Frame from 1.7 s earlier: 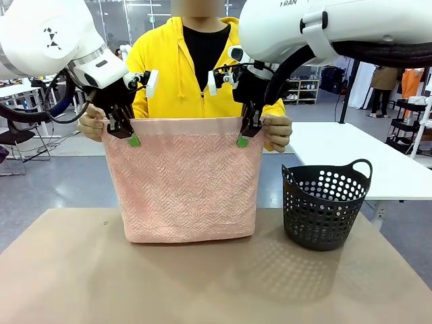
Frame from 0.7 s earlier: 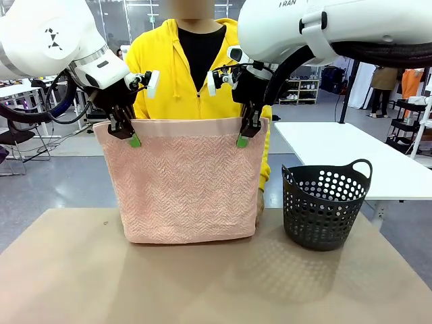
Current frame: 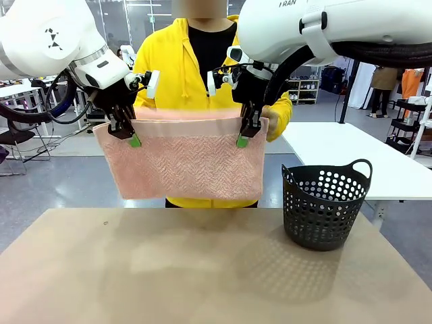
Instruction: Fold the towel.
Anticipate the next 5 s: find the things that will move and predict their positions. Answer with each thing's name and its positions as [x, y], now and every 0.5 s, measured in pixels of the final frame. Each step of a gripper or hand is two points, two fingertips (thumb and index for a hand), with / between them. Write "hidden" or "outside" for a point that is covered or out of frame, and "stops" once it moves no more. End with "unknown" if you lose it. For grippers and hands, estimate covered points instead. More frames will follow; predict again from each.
pink towel: [184, 156] [184, 156] [184, 155] [184, 158] [183, 160] [183, 161] [184, 161] [187, 159] [190, 157] [189, 164] [186, 189]
hand on the left: [140, 111]/[142, 119] [127, 113]/[129, 122] [115, 115]/[115, 125] [108, 117]/[96, 131] [107, 118]/[98, 141] [107, 119]/[110, 136] [107, 119]/[111, 136] [109, 118]/[113, 133] [110, 116]/[115, 130] [110, 132]/[100, 140] [117, 175]/[101, 181]
hand on the right: [261, 111]/[259, 119] [261, 113]/[261, 123] [262, 115]/[263, 127] [266, 119]/[272, 134] [264, 121]/[264, 137] [262, 120]/[257, 135] [262, 120]/[257, 135] [266, 121]/[259, 134] [269, 122]/[261, 134] [261, 124]/[253, 135] [252, 159]/[247, 170]
robot's left gripper: [138, 145]/[139, 144] [138, 145]/[139, 144] [138, 145]/[139, 144] [138, 145]/[139, 144] [138, 145]/[139, 144] [138, 145]/[139, 144] [138, 145]/[139, 144] [137, 148]/[140, 136] [122, 130]/[123, 114] [79, 94]/[59, 83] [65, 104]/[35, 92]
robot's right gripper: [241, 145]/[241, 146] [241, 145]/[241, 146] [241, 145]/[241, 146] [241, 145]/[241, 146] [241, 145]/[241, 146] [241, 145]/[241, 146] [241, 145]/[241, 146] [240, 137]/[241, 147] [250, 105]/[248, 119] [299, 78]/[278, 86] [310, 82]/[283, 90]

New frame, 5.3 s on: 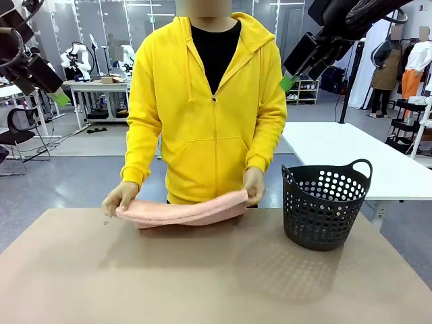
pink towel: [185, 211] [190, 236] [207, 235] [220, 235] [221, 236] [207, 248] [195, 265] stops
black perforated basket: [324, 205] [324, 205] [324, 205] [324, 205] [324, 205] [324, 205] [324, 205] [324, 205] [324, 205] [324, 205] [327, 173]
hand on the left: [124, 209]/[111, 216] [143, 229]/[124, 236] [190, 203]/[178, 212] [230, 208]/[222, 223] [224, 208]/[218, 222] [172, 195]/[169, 200] [148, 197]/[146, 202] [141, 210]/[136, 216] [148, 218]/[143, 226] [155, 213]/[150, 220] [193, 204]/[188, 209]
hand on the right: [247, 194]/[245, 203] [244, 228]/[257, 238] [243, 224]/[253, 227] [247, 217]/[254, 224] [241, 216]/[249, 226] [222, 232]/[237, 240] [222, 240]/[231, 249] [241, 211]/[242, 219] [263, 187]/[266, 194] [286, 176]/[282, 185] [305, 146]/[299, 155]
robot's left gripper: [64, 104]/[34, 93] [64, 104]/[34, 92] [64, 103]/[34, 92] [64, 103]/[34, 92] [64, 103]/[34, 92] [64, 103]/[34, 92] [64, 103]/[34, 92] [64, 103]/[34, 92] [64, 103]/[34, 92] [66, 106]/[36, 95] [87, 160]/[61, 155]

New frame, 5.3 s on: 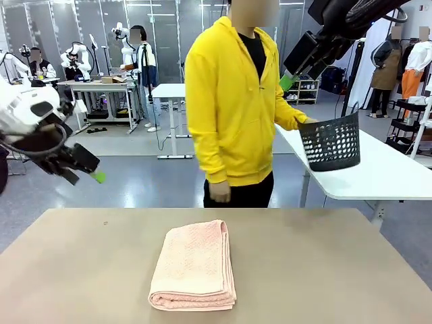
pink towel: [194, 267] [194, 267] [194, 267] [194, 267] [194, 267] [194, 267] [200, 268] [200, 268] [200, 268] [179, 260] [124, 258]
black perforated basket: [331, 142] [333, 127] [337, 126] [341, 129] stops
hand on the left: [228, 198]/[222, 202] [262, 188]/[256, 192] [270, 187]/[263, 191] [271, 189]/[265, 193] [271, 193]/[265, 198] [288, 200]/[279, 205] [287, 200]/[278, 205] [271, 176]/[265, 180] [269, 176]/[261, 180] [274, 178]/[267, 181] [277, 184]/[269, 187]
hand on the right: [315, 122]/[311, 130] [313, 114]/[311, 126] [312, 118]/[311, 129] [310, 125]/[311, 135] [289, 142]/[292, 149] outside outside outside outside outside outside
robot's left gripper: [101, 179]/[76, 179] [130, 211]/[108, 217] [153, 238]/[131, 249] [164, 244]/[144, 258] [175, 247]/[156, 261] [181, 252]/[170, 261] [183, 253]/[174, 261] [179, 256]/[177, 258] [179, 256]/[176, 258] [172, 247]/[170, 249] [113, 235]/[111, 237]

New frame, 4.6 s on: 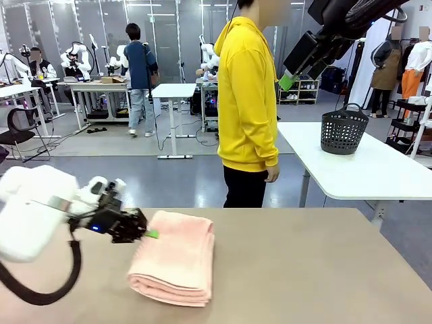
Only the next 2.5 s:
pink towel: [175, 259] [113, 258] [61, 260] [50, 263] stops
robot's left gripper: [163, 241]/[161, 243] [101, 238]/[99, 240] [42, 243]/[40, 244] [29, 243]/[21, 249] [24, 242]/[11, 249] [27, 239]/[6, 245]

